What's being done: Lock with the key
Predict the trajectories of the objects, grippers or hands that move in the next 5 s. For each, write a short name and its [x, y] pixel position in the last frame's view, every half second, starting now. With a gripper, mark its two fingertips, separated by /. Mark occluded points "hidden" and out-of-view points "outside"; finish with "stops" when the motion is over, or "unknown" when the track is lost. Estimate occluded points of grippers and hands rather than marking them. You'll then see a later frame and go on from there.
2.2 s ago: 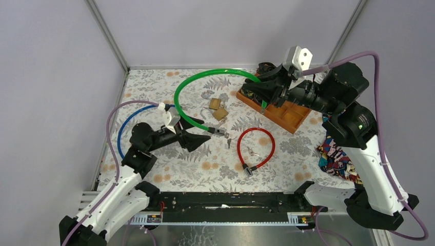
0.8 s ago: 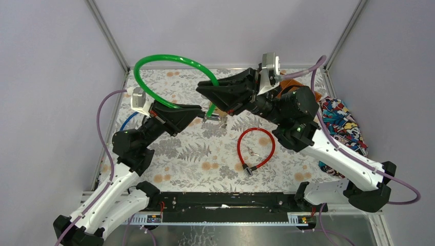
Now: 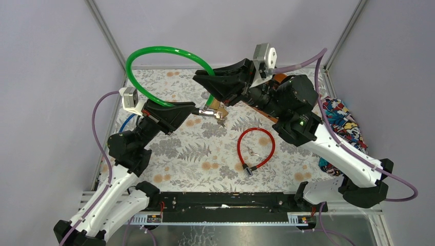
green cable lock: [170, 78] [168, 76] [162, 70] [143, 72] [140, 76] [140, 77] [141, 77] [145, 73] [154, 74] [161, 73] [189, 96]
keys of the green lock: [221, 119] [217, 115] [211, 111] hidden [203, 108] [203, 108] [202, 108] [202, 108] [206, 108] [231, 111] [257, 114]
robot's left gripper: [194, 102]/[194, 103] [192, 100]/[191, 101] [185, 95]/[185, 96] [176, 95]/[175, 96] [173, 96]/[173, 97] [174, 96]/[174, 97] [174, 95]/[174, 96] [175, 94]/[175, 95] [182, 94]/[182, 94] [180, 92]/[181, 92] [200, 117]/[201, 116]
robot's right gripper: [194, 75]/[196, 71] [191, 75]/[193, 72] [184, 71]/[186, 68] [176, 89]/[184, 78] [206, 84]/[218, 72] [202, 103]/[204, 101] [200, 105]/[200, 105] [199, 106]/[199, 106] [204, 104]/[204, 104] [239, 111]/[239, 111] [266, 111]/[266, 111]

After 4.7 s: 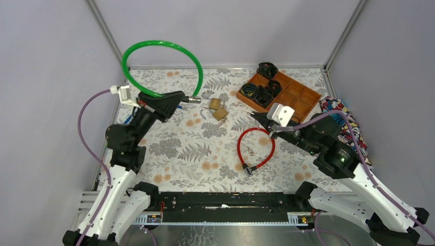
green cable lock: [162, 71] [211, 117] [211, 143] stops
blue cable lock: [142, 125] [142, 125] [142, 125] [142, 125] [142, 125] [142, 125] [146, 121] [142, 112] [143, 111] [154, 101] [167, 88]
keys of the green lock: [249, 113] [264, 114] [235, 131] [216, 142] [207, 147] stops
keys of the blue lock: hidden hidden hidden [135, 169] [135, 169] [135, 169] hidden [127, 156] [132, 157] [140, 153] [152, 145]
robot's left gripper: [183, 90]/[184, 91] [211, 135]/[212, 134] [204, 161]/[214, 153] [175, 141]/[192, 135] [124, 129]/[142, 136] [113, 142]/[126, 141] [122, 145]/[122, 145] [124, 124]/[124, 124] [132, 117]/[132, 117] [137, 115]/[137, 115] [141, 105]/[152, 113]
robot's right gripper: [252, 112]/[252, 112] [264, 113]/[264, 113] [236, 130]/[236, 130] [210, 138]/[210, 138] [207, 144]/[223, 138] [211, 143]/[228, 135] [211, 140]/[228, 130] [181, 115]/[191, 98] [176, 102]/[185, 87] [190, 91]/[191, 90] [194, 67]/[194, 67]

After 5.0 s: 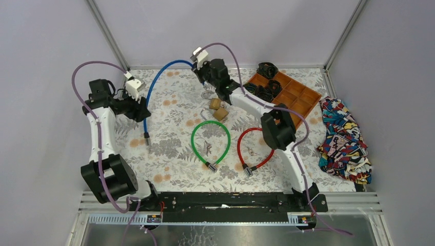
blue cable lock: [165, 90] [188, 63] [202, 65] [219, 66] [208, 69] [215, 80] [212, 78] [207, 76] [207, 72] [191, 70] [185, 68]
keys of the blue lock: [149, 149] [193, 97] [195, 122] [219, 113] hidden [215, 140] [216, 134] [218, 126] [220, 112] [219, 105] [217, 102]
robot's left gripper: [141, 106]/[150, 113] [154, 108]/[162, 124] [171, 104]/[175, 122] [194, 118]/[197, 140] [192, 115]/[204, 129] [197, 119]/[206, 134] [207, 123]/[209, 126] [209, 118]/[211, 122] [209, 97]/[209, 103] [205, 90]/[205, 95] [202, 91]/[202, 96]
robot's right gripper: [194, 68]/[194, 68] [208, 45]/[208, 45] [226, 37]/[226, 37] [242, 41]/[242, 41] [242, 52]/[242, 51] [244, 56]/[244, 56] [248, 55]/[248, 55] [241, 59]/[242, 59] [234, 53]/[234, 53] [208, 53]/[208, 53] [209, 49]/[209, 49]

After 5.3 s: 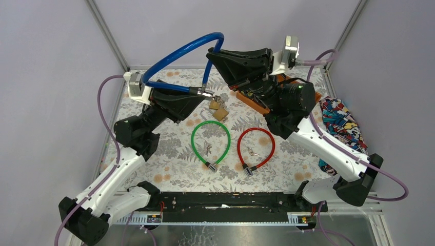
blue cable lock: [185, 66] [192, 61] [191, 59] [177, 52] [156, 42] [150, 45] [144, 51] [142, 51] [142, 50] [146, 49] [152, 53]
keys of the blue lock: [217, 99] [218, 94] [218, 94] [218, 94] hidden hidden [207, 92] stops
robot's left gripper: [203, 87]/[203, 92] [203, 81]/[203, 86] [205, 82]/[205, 86] [203, 81]/[203, 85] [198, 78]/[198, 82] [194, 79]/[195, 84] [190, 81]/[191, 86] [189, 80]/[190, 86] [189, 81]/[190, 86] [189, 83]/[189, 88] [193, 85]/[194, 89]
robot's right gripper: [209, 51]/[209, 50] [215, 55]/[215, 54] [215, 55]/[215, 55] [213, 56]/[214, 53] [196, 81]/[203, 69] [218, 75]/[229, 65] [207, 86]/[211, 86] [206, 87]/[207, 87] [203, 91]/[203, 91] [201, 92]/[201, 92] [205, 93]/[205, 93]

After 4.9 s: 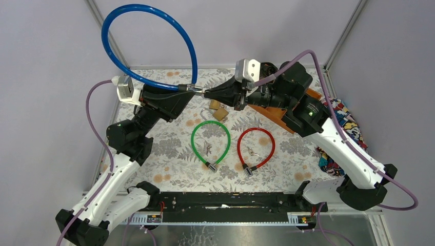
blue cable lock: [150, 49] [160, 80] [169, 111] [175, 132] [176, 135] stops
keys of the blue lock: [205, 94] [215, 102] [225, 110] [222, 119] [198, 130] [176, 141] stops
robot's left gripper: [193, 84]/[193, 89] [189, 83]/[191, 87] [176, 89]/[179, 89] [182, 150]/[184, 147] [157, 146]/[168, 131] [131, 137]/[146, 122] [134, 131]/[149, 118] [170, 124]/[185, 123] [172, 121]/[186, 122] [172, 124]/[186, 123] [180, 123]/[191, 128]
robot's right gripper: [204, 93]/[204, 93] [222, 96]/[222, 96] [238, 103]/[238, 103] [229, 118]/[229, 118] [190, 124]/[190, 124] [172, 135]/[173, 134] [179, 125]/[193, 116] [223, 116]/[236, 106] [217, 118]/[228, 109] [216, 120]/[227, 112] [216, 121]/[225, 114]

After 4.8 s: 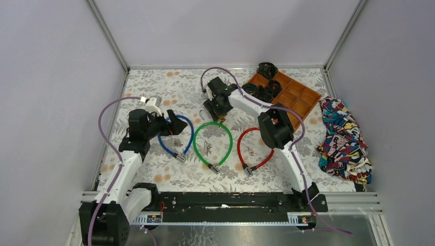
brass padlock: [215, 116] [217, 119] [220, 122] [219, 122] [211, 123] [208, 124] [209, 122] [210, 120] [211, 121] [216, 124] [219, 121]
robot's left gripper: [174, 123]/[187, 123] [192, 116]/[198, 127] [211, 102]/[212, 117] [210, 117]/[210, 117] [206, 116]/[206, 116] [203, 125]/[203, 126] [206, 119]/[206, 119] [206, 116]/[206, 117] [203, 109]/[207, 126] [201, 115]/[204, 127] [207, 126]/[207, 126]
robot's right gripper: [216, 120]/[225, 113] [220, 123]/[228, 118] [219, 124]/[227, 120] [220, 123]/[227, 119] [227, 112]/[235, 101] [223, 134]/[228, 118] [212, 134]/[214, 115] [207, 125]/[208, 117] [211, 125]/[211, 121] [218, 127]/[219, 123] [219, 129]/[219, 125]

